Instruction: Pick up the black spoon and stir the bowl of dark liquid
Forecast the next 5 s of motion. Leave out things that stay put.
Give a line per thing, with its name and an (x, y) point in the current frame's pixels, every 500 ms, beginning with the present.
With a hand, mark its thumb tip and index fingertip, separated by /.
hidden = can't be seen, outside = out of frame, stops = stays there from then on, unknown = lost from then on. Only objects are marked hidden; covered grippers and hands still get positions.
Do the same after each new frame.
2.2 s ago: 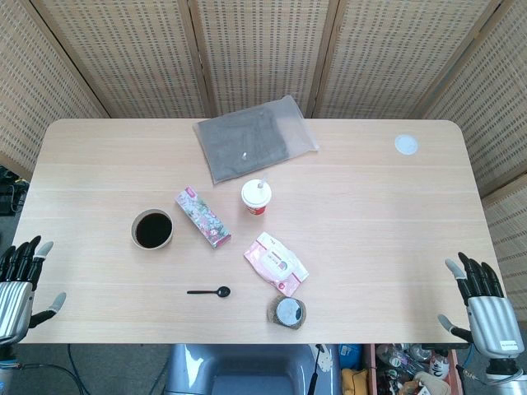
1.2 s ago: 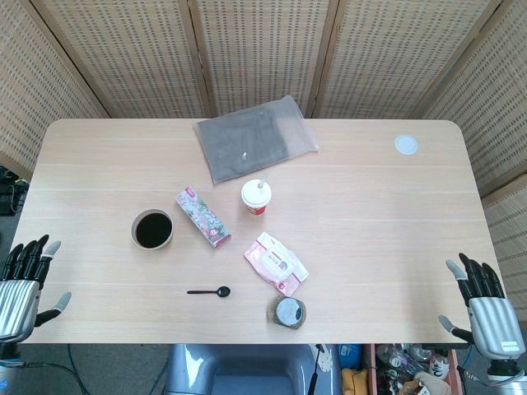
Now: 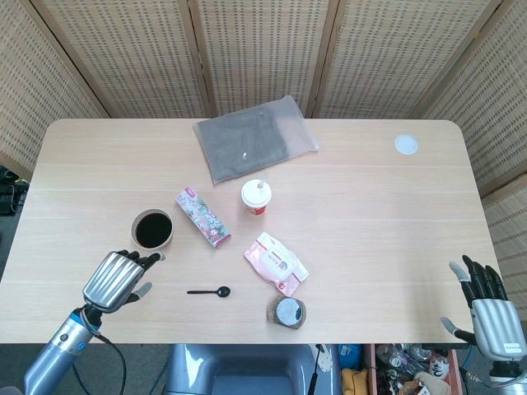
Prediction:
left robot hand: (150, 285)/(162, 257) (174, 286)/(186, 265) (186, 289)/(195, 271) (191, 293)/(199, 277) (194, 297)/(202, 281) (195, 296)/(204, 280) (198, 292)/(206, 276) (200, 290)/(206, 277) (201, 288)/(205, 278) (200, 290)/(205, 281) (198, 290)/(202, 281)
right robot hand: (443, 319)/(451, 264) (444, 320)/(452, 265) (444, 321)/(451, 266) (447, 322)/(455, 267) (450, 323)/(459, 268) (452, 324)/(461, 269) (454, 326)/(464, 270) stops

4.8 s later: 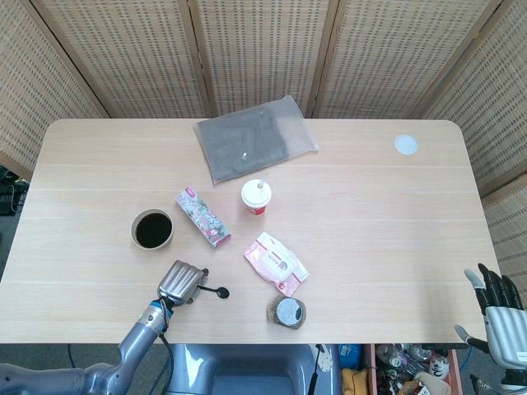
black spoon: (209, 290) (207, 290) (205, 292) (203, 290) (198, 266) (179, 239) (154, 223) (142, 221) (144, 228) (152, 228) (155, 223)
left robot hand: (198, 290)/(203, 281) (197, 290)/(201, 281) (196, 290)/(199, 281) (193, 288)/(197, 280) (186, 262)/(191, 253) (170, 236)/(176, 227) (150, 221)/(156, 213) (136, 216)/(142, 208) (138, 224)/(145, 217) (147, 224)/(154, 217) (151, 219)/(159, 212)

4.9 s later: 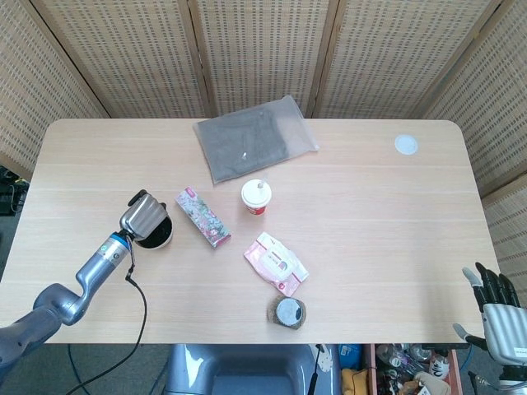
black spoon: (157, 223) (146, 225) (150, 228) (151, 222) (154, 226) (157, 224) (150, 224) (153, 229) (154, 223) (150, 224) (150, 226)
left robot hand: (154, 219)/(161, 211) (141, 221)/(148, 214) (145, 224)/(152, 218) (147, 218)/(154, 211) (149, 222)/(156, 215) (153, 220)/(161, 213) (146, 220)/(154, 213) (149, 225)/(156, 219) (151, 219)/(159, 211) (145, 220)/(153, 212) (145, 222)/(152, 214)

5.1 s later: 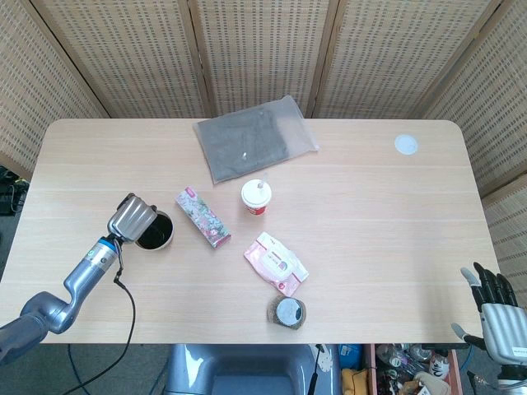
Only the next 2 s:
left robot hand: (145, 222)/(152, 215) (144, 221)/(151, 214) (139, 220)/(146, 212) (125, 227)/(129, 213) (103, 246)/(103, 222)

